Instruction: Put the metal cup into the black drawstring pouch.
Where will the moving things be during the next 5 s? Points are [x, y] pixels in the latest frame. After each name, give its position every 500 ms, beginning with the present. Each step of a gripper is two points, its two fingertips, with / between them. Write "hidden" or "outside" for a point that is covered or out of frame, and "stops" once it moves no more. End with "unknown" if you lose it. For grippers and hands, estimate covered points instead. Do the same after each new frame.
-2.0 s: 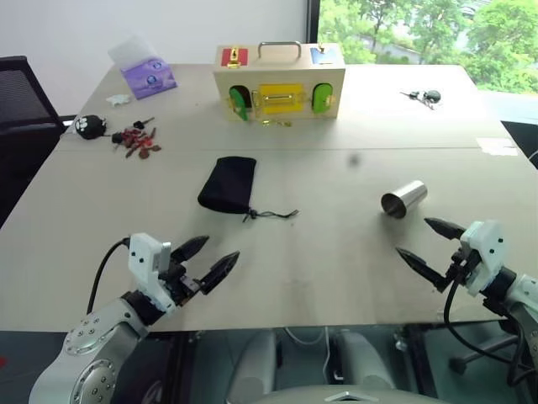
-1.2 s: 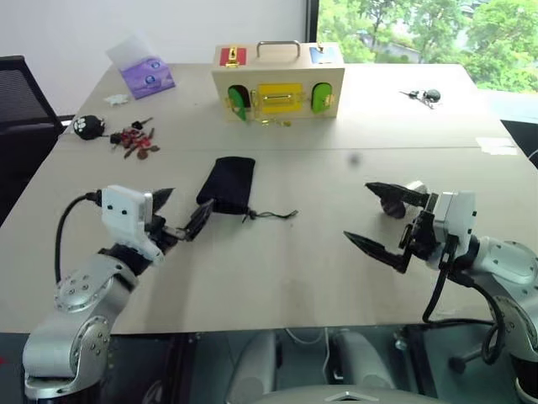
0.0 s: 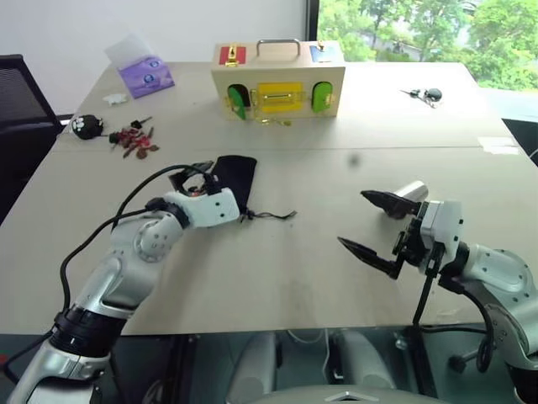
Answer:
black drawstring pouch: [228, 185] [243, 189] [261, 194] [264, 186] [266, 183] [273, 177] [270, 175] [255, 184] [253, 176] [252, 168] [258, 157]
metal cup: [404, 199] [405, 199] [406, 198] [414, 190] [398, 187] [324, 193] [282, 210] [288, 205] hidden hidden [271, 173]
left gripper: [214, 162]/[227, 189] [237, 183]/[245, 197] [266, 199]/[268, 204] [268, 190]/[270, 194] [270, 188]/[272, 192] [277, 178]/[278, 182] [266, 181]/[268, 185] [275, 189]/[277, 193] [276, 183]/[278, 187] [277, 177]/[279, 181] [285, 168]/[287, 173]
right gripper: [360, 192]/[337, 237] [391, 185]/[364, 221] [429, 179]/[398, 203] [419, 190]/[413, 197] [406, 189]/[401, 195] [342, 183]/[336, 193] [295, 197]/[292, 207] [294, 197]/[290, 206] [284, 186]/[280, 194] [274, 174]/[270, 182] [272, 161]/[269, 169]

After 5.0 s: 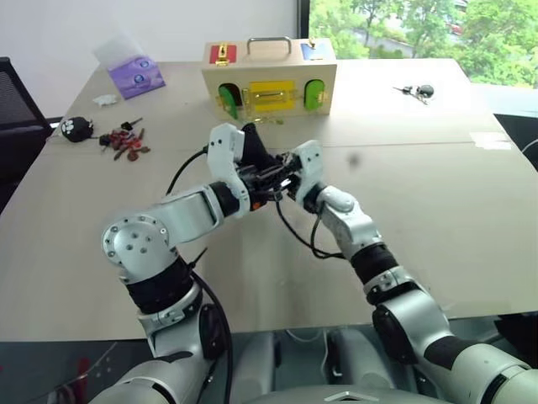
black drawstring pouch: [258, 157] [254, 162] [249, 174] [245, 183] [240, 191] [231, 202] [231, 206] [246, 206] [259, 206] [263, 203] [263, 199]
metal cup: [271, 173] hidden hidden hidden [249, 199] [240, 209] [239, 214] hidden hidden hidden hidden
left gripper: [285, 168]/[287, 173] [282, 171]/[283, 175] [266, 173]/[268, 177] [252, 176]/[254, 180] [240, 181]/[242, 185] [233, 192]/[234, 196] [230, 200]/[232, 204] [243, 191]/[250, 198] [273, 158]/[289, 170] [294, 138]/[307, 146] [287, 157]/[292, 161]
right gripper: [272, 161]/[269, 169] [269, 164]/[266, 173] [275, 168]/[266, 187] [287, 173]/[274, 199] [286, 179]/[269, 210] [260, 182]/[254, 192] [279, 175]/[277, 178] [299, 149]/[297, 154] [294, 119]/[292, 125] [295, 102]/[293, 109] [339, 88]/[336, 94]

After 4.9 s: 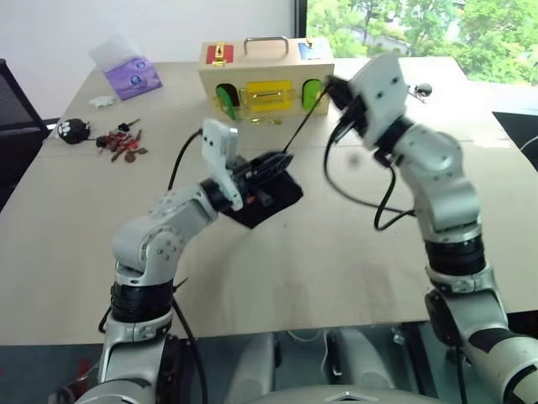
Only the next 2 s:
black drawstring pouch: [263, 198] [261, 204] [253, 198] [246, 192] [240, 188]
left gripper: [289, 153]/[293, 157] [281, 174]/[285, 178] [238, 199]/[253, 205] [196, 224]/[222, 232] [161, 243]/[196, 251]
right gripper: [330, 78]/[327, 84] [375, 127]/[372, 131] [382, 161]/[371, 175] [389, 194]/[371, 218] [398, 218]/[372, 247]

